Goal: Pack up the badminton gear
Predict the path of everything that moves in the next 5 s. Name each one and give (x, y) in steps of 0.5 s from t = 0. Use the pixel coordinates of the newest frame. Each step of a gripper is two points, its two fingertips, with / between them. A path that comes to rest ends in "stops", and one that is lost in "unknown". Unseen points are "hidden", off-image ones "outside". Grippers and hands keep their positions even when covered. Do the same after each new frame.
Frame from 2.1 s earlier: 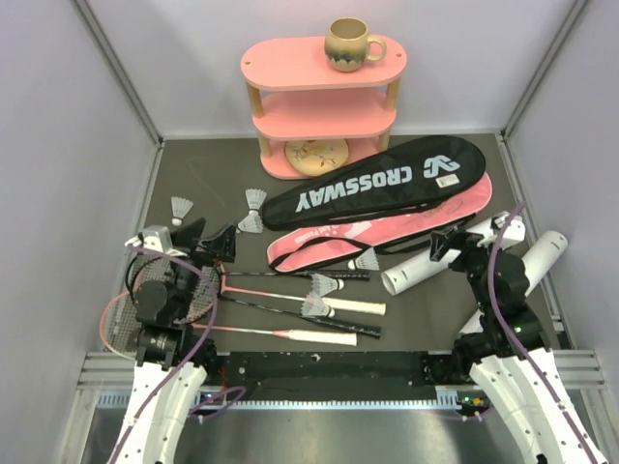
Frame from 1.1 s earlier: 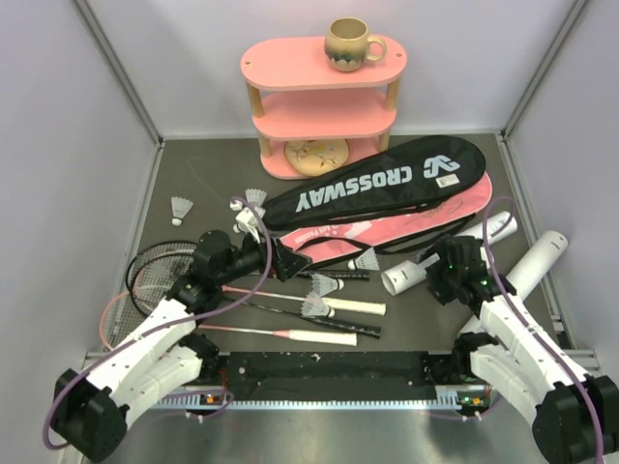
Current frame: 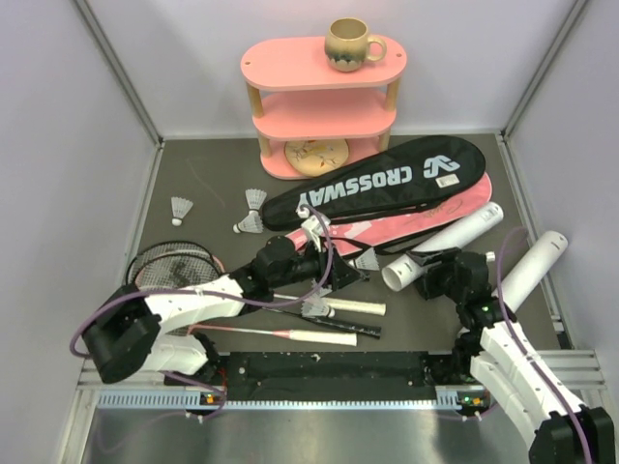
clear round tube lid: (391, 279) (391, 274) (396, 269) (396, 265) (388, 267) (358, 268) (290, 259) (250, 252) hidden (248, 253) (248, 253)
white shuttlecock: (316, 306) (316, 306) (316, 306) (316, 306) (316, 306) (316, 306) (316, 306) (316, 306) (316, 306) (316, 306) (334, 290)
robot's left gripper: (355, 269)/(364, 275) (392, 260)/(403, 265) (394, 257)/(408, 261) (396, 267)/(409, 272) (401, 265)/(401, 265) (367, 284)/(367, 284) (286, 250)/(286, 250) (253, 244)/(254, 244) (268, 251)/(287, 247) (303, 305)/(318, 309) (324, 292)/(324, 292)

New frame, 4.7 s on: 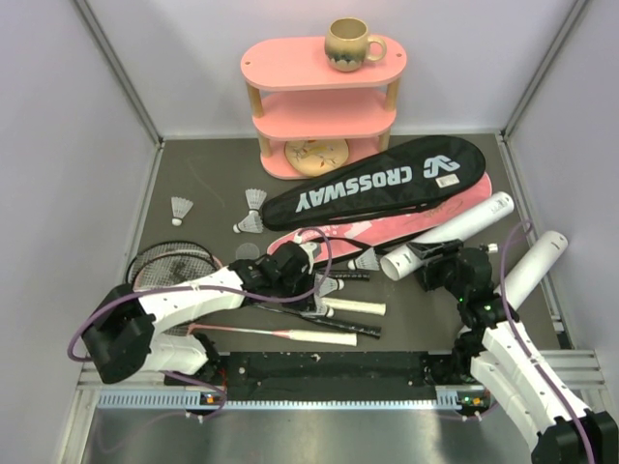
white shuttlecock tube: (448, 236) (444, 243) (442, 247) (441, 246) (442, 246) stops
white shuttlecock: (316, 306) (350, 274) (370, 256) (375, 253) hidden hidden hidden hidden hidden hidden hidden
white shuttlecock: (326, 284) (326, 284) (326, 284) (326, 284) (326, 284) (326, 284) (332, 281) (350, 274) (368, 266) (379, 260) hidden
robot's left gripper: (314, 309)/(315, 309) (347, 273)/(347, 273) (373, 262)/(373, 262) (379, 259)/(393, 268) (398, 255)/(413, 266) (368, 257)/(385, 268) (311, 283)/(330, 282) (331, 282)/(331, 282) (361, 272)/(361, 272) (383, 265)/(396, 270) (399, 261)/(413, 268)
robot's right gripper: (410, 245)/(412, 262) (407, 242)/(404, 261) stops

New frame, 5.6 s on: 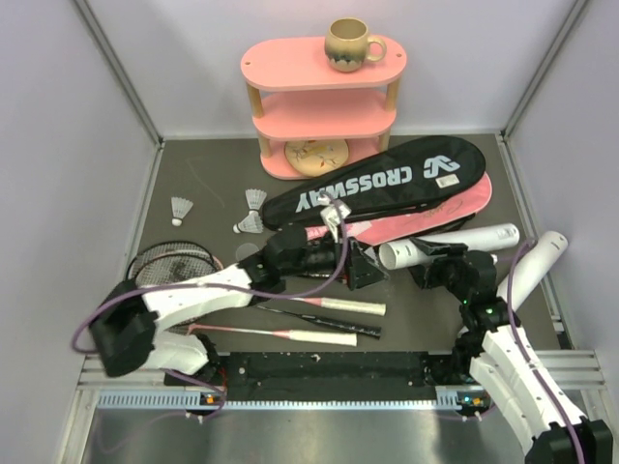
white shuttlecock tube: (450, 246) (470, 243) (491, 239) (487, 238) (451, 238) (429, 238) (425, 237) (422, 236) (420, 235) stops
white shuttlecock: (365, 260) (365, 260) (365, 260) (362, 262) (340, 253) (346, 251) (361, 247) (370, 244) (369, 246) (379, 243) (378, 246)
robot's left gripper: (375, 262)/(389, 275) (343, 252)/(374, 254) (352, 245)/(379, 247) (361, 249)/(361, 249) (335, 234)/(335, 234) (342, 241)/(342, 241) (358, 234)/(358, 234) (359, 230)/(373, 233) (357, 247)/(371, 250) (376, 235)/(394, 239) (373, 242)/(391, 248)
robot's right gripper: (413, 240)/(408, 259) (436, 228)/(433, 247) (444, 232)/(441, 251) (438, 232)/(435, 251) (414, 236)/(412, 255) (393, 234)/(389, 253) (391, 229)/(385, 248) (391, 227)/(384, 247) (389, 228)/(382, 248) (395, 224)/(387, 244) (391, 227)/(384, 247)

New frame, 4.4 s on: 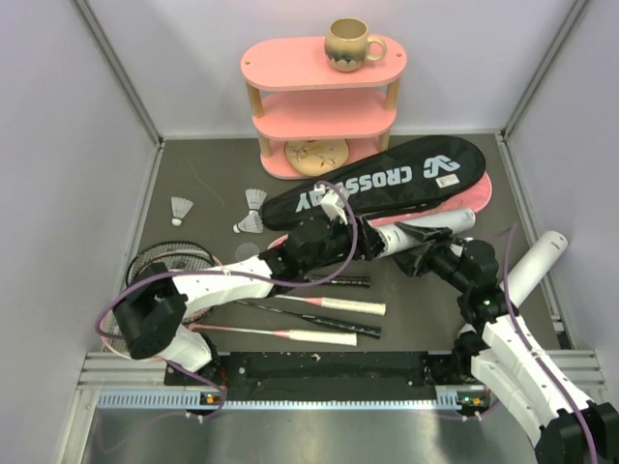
white shuttlecock tube: (422, 233) (419, 232) (416, 233) (412, 229) (398, 216) (392, 218) (403, 223) (409, 237) (382, 261) (383, 269) (387, 272)
white shuttlecock: (379, 243) (378, 246) (376, 247) (372, 248) (400, 253) (395, 257) (386, 254) (368, 247) hidden hidden hidden
robot's left gripper: (375, 236)/(392, 240) (370, 242)/(388, 249) (365, 244)/(385, 251) (348, 254)/(368, 264) (382, 253)/(401, 259) (361, 251)/(381, 260) (381, 251)/(384, 252) (341, 240)/(341, 240) (323, 262)/(323, 262) (323, 271)/(323, 271) (323, 269)/(323, 269)
robot's right gripper: (394, 226)/(386, 245) (390, 228)/(383, 248) (393, 228)/(386, 247) (391, 226)/(385, 245) (400, 225)/(394, 243) (395, 229)/(389, 248) (397, 227)/(394, 245) (375, 245)/(392, 247) (365, 262)/(386, 237) (340, 280)/(353, 244) (339, 280)/(349, 252)

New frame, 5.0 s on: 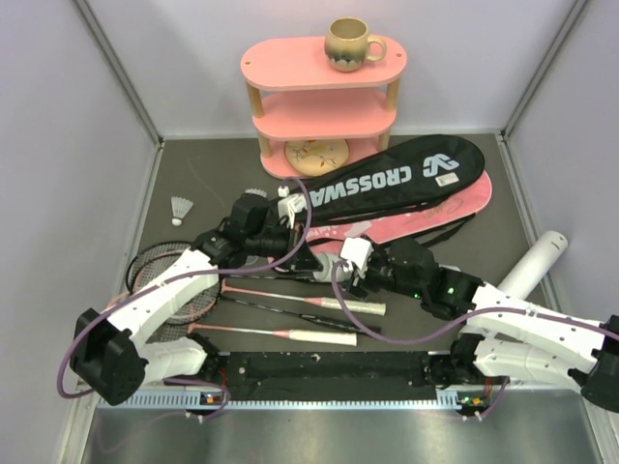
white shuttlecock tube: (387, 273) (390, 273) (387, 273) (383, 275) (385, 277) (384, 278) (385, 279) (386, 279) (385, 279) (380, 284) (374, 289)
clear round tube lid: (248, 253) hidden hidden (248, 253) hidden hidden (248, 253) (248, 253) (248, 253) (261, 239) (277, 233)
robot's left gripper: (323, 268)/(323, 268) (322, 266)/(330, 268) (324, 262)/(343, 271) (308, 252)/(327, 265) (334, 256)/(354, 266) (273, 237)/(299, 246) (256, 256)/(276, 250) (253, 251)/(267, 247) (249, 249)/(260, 244) (256, 252)/(256, 252) (291, 248)/(291, 248)
robot's right gripper: (339, 279)/(348, 253) (338, 279)/(347, 255) (341, 275)/(351, 251) (342, 276)/(354, 251) (343, 277)/(355, 252) (346, 271)/(360, 248) (351, 272)/(366, 250) (353, 271)/(368, 250) (352, 272)/(367, 251) (347, 275)/(361, 254) (335, 284)/(345, 261)

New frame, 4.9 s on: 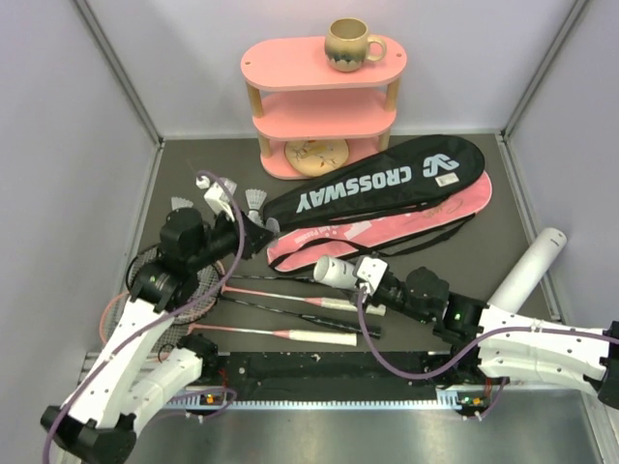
white shuttlecock tube: (375, 288) (372, 290) (369, 293) (372, 303) (378, 312) (374, 308) (367, 300) (371, 298) (378, 296) (380, 298) (382, 302)
clear round tube lid: (272, 227) (291, 251) (310, 275) (323, 294) (333, 308) (332, 301) (328, 278) (336, 264) (347, 254) (346, 257) (342, 263)
robot's left gripper: (279, 234)/(279, 234) (312, 276)/(312, 276) (322, 285)/(322, 285) (333, 305)/(333, 305) (339, 322)/(338, 323) (347, 310)/(340, 321) (356, 272)/(356, 274) (369, 246)/(369, 248) (373, 230)/(374, 231) (363, 231)/(367, 233) (358, 233)/(368, 245)
robot's right gripper: (338, 284)/(349, 261) (330, 287)/(340, 263) (333, 292)/(341, 267) (340, 306)/(345, 278) (344, 320)/(346, 292) (342, 320)/(343, 291) (337, 295)/(342, 267) (342, 288)/(350, 262) (344, 276)/(355, 253) (346, 280)/(357, 258) (347, 290)/(355, 265)

